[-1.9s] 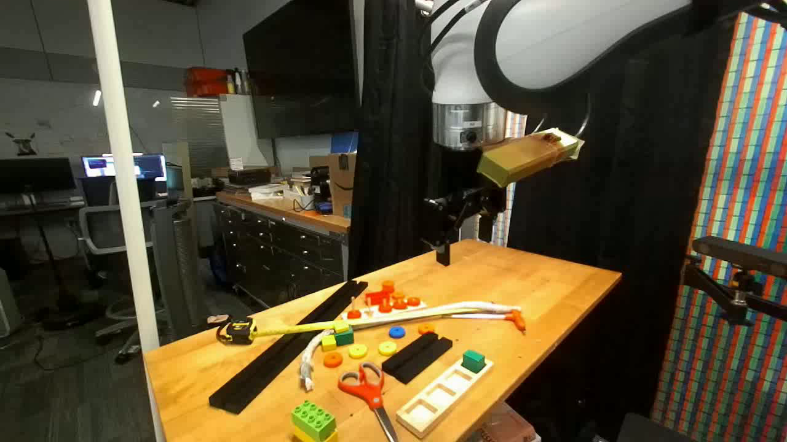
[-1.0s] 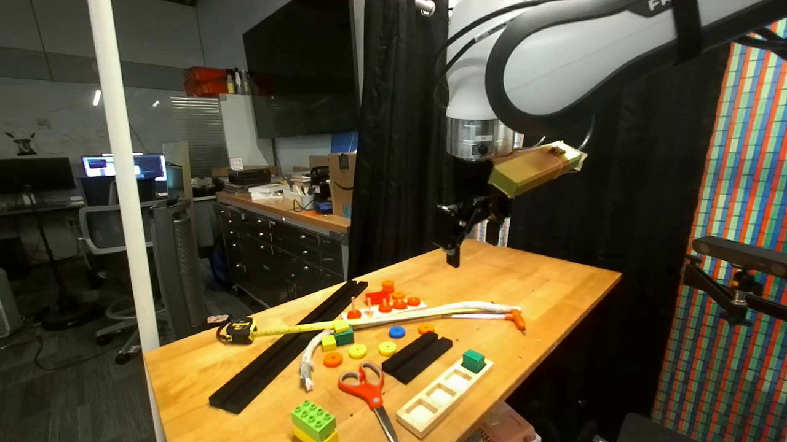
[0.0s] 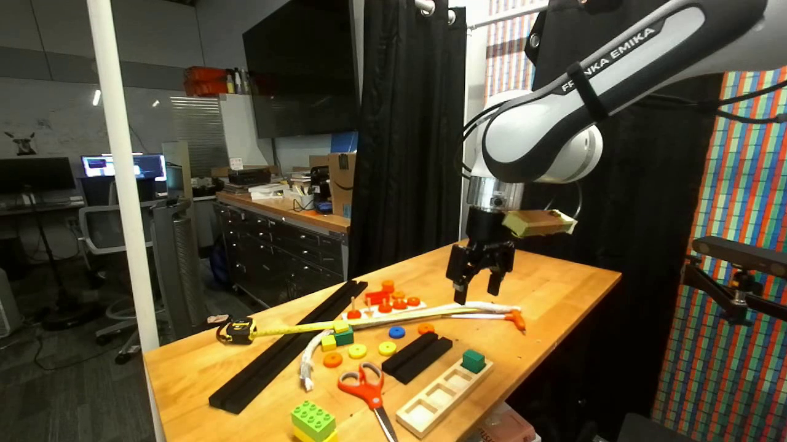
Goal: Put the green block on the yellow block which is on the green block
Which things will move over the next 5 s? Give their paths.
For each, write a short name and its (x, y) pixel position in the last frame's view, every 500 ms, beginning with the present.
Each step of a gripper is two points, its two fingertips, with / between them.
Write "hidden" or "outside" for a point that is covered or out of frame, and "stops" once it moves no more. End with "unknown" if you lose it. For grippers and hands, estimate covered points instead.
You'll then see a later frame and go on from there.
green block: (473, 361) (473, 361) (473, 361) (473, 361) (473, 361) (473, 361) (474, 359) (465, 347) (442, 323) (407, 301) (377, 295)
gripper: (492, 293)/(461, 302) (493, 317)/(463, 323) (498, 340)/(468, 349) (499, 348)/(470, 360) (491, 344)/(464, 359) (484, 349)/(462, 362) (475, 355)/(467, 360) (466, 342)/(459, 348) (442, 317)/(434, 323) (407, 293)/(399, 298) (377, 290)/(369, 295)

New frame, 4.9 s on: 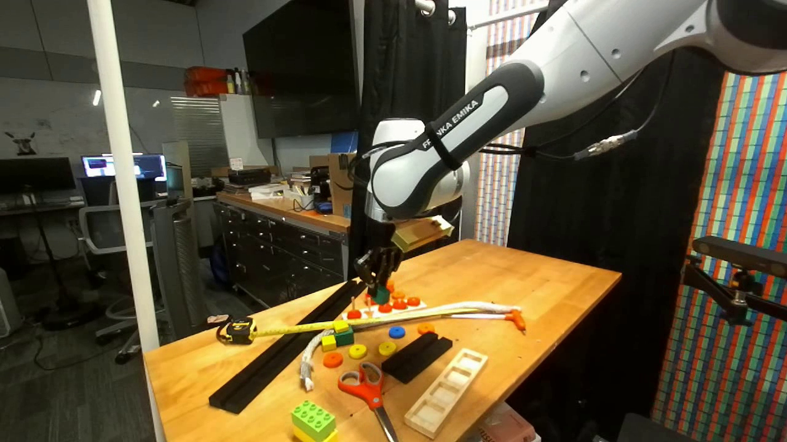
green block: (380, 295) (357, 299) (346, 308) (340, 312) (340, 316) stops
gripper: (381, 290)/(373, 294) (359, 295)/(350, 299) (348, 304)/(339, 307) (343, 308)/(333, 311) (345, 314)/(335, 316) (348, 314)/(334, 318) (357, 307)/(324, 315) (356, 288)/(320, 294) (379, 223)/(342, 229) (449, 200)/(409, 208) (515, 235)/(474, 247)

